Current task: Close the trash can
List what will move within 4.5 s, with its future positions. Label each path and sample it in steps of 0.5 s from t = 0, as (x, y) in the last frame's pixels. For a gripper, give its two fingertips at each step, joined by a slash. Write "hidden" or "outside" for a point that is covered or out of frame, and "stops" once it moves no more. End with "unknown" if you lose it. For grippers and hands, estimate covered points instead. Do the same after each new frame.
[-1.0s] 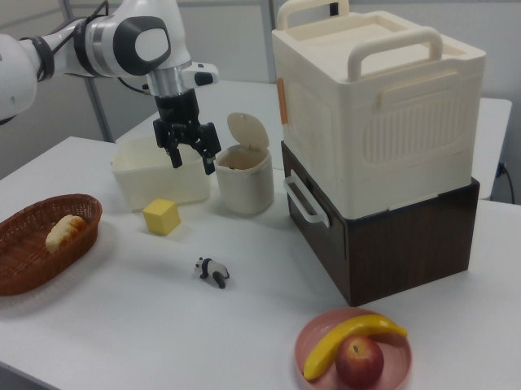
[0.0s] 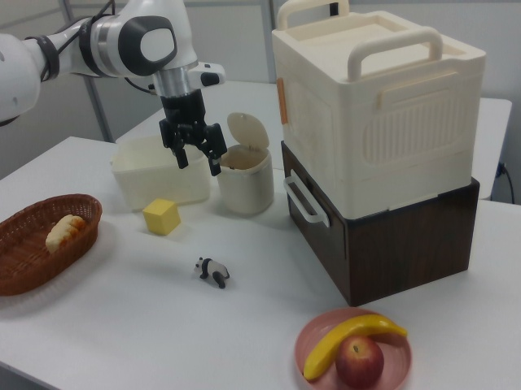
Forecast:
cream trash can lid: (248, 132) (248, 132) (248, 132) (248, 132) (248, 132) (248, 132) (246, 138) (243, 147) (243, 153) (243, 158)
black robot gripper: (183, 167)/(216, 174) (192, 169)/(212, 173) (202, 169)/(209, 170) (226, 130)/(232, 131) (235, 118)/(240, 119) (243, 109)/(247, 110) (239, 121)/(243, 122) (231, 143)/(236, 144) (233, 150)/(238, 152) (234, 156)/(239, 158)

